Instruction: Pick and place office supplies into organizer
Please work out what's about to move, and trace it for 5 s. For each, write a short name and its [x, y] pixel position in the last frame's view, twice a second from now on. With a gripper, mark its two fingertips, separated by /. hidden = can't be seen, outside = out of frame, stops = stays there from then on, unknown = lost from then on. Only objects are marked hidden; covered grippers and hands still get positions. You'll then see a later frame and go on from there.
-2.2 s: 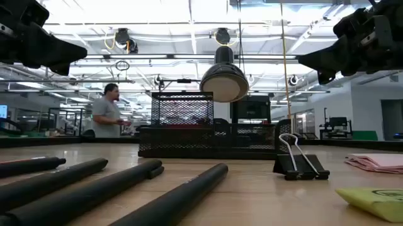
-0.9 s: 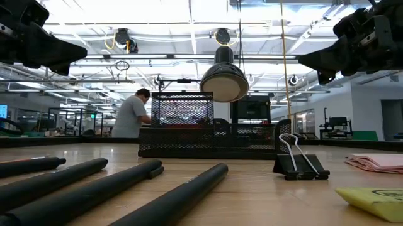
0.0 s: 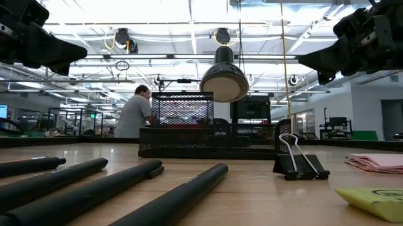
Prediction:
robot's left gripper: [87, 52]/[85, 51] [89, 53]/[86, 52] [91, 44]/[90, 41] [93, 35]/[91, 31] [99, 24]/[100, 20] [21, 60]/[26, 59] outside outside/[4, 123] outside outside outside

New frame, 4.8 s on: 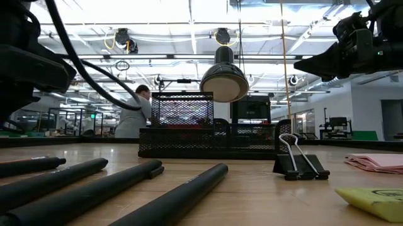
orange pencil: hidden hidden [9, 158] [41, 143] [104, 112] [168, 82] [218, 58] [212, 67] [195, 95] [189, 105] [193, 108]
robot's left gripper: outside outside outside [71, 139]/[72, 139] [130, 54]/[131, 54] outside [239, 33]/[239, 32] [231, 40]/[232, 40] [214, 73]/[214, 73] [209, 81]/[209, 80] [207, 83]/[210, 81]

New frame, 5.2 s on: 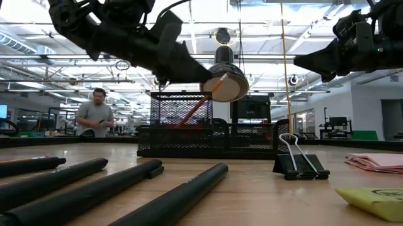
orange pencil: [16, 161] [16, 161] [16, 161] [16, 161] [16, 161] [19, 162] [20, 162] [37, 133] [85, 104] [140, 75] [185, 58]
robot's left gripper: [210, 78]/[213, 74] [165, 45]/[173, 37] [58, 122]/[72, 113] [1, 138]/[20, 135] [11, 148]/[30, 146] [9, 194]/[29, 193] [3, 199]/[5, 199] [83, 148]/[84, 148] outside outside [203, 23]/[203, 23]

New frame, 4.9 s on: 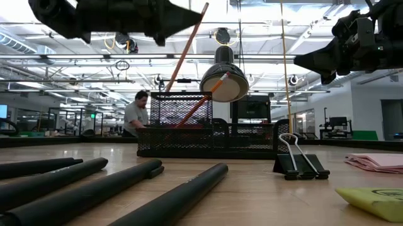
orange pencil: [184, 53] [188, 80] [191, 107] [188, 109] stops
robot's left gripper: [202, 19]/[202, 19] [213, 54]/[213, 54] [214, 79]/[214, 79] [212, 89]/[212, 88] [215, 79]/[219, 73] [225, 68]/[232, 60] [170, 45]/[176, 34] [124, 52]/[130, 37] [72, 114]/[81, 99] [39, 121]/[50, 111] [42, 153]/[51, 147]

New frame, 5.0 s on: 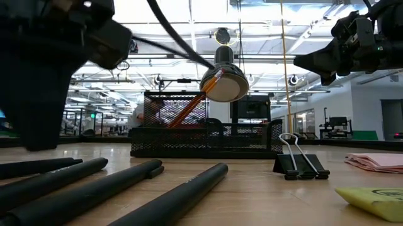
black pen: [33, 168] [34, 169] [33, 166] [35, 168] [116, 85] [184, 36] [210, 40] [201, 56] [193, 83] [184, 107] [180, 115]
robot's left gripper: [42, 153]/[51, 147] outside/[2, 222] outside outside [127, 95]/[128, 95] [213, 11]/[213, 10] [230, 35]/[230, 35] [206, 38]/[206, 38] [205, 75]/[205, 75] [200, 90]/[200, 89] [194, 59]/[198, 48]

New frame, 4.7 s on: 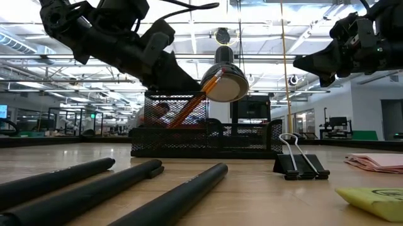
black pen: [53, 180] [53, 180] [53, 180] [53, 180] [53, 180] [52, 180] [49, 168] [49, 165] [53, 165] stops
robot's left gripper: [198, 91]/[201, 88] [160, 50]/[167, 40] [107, 88]/[119, 73] [123, 113]/[149, 100] [75, 125]/[112, 113] [56, 181]/[103, 172] [11, 196]/[40, 207] [59, 187]/[82, 197] [78, 180]/[95, 191] [92, 174]/[106, 186] [101, 174]/[115, 185]

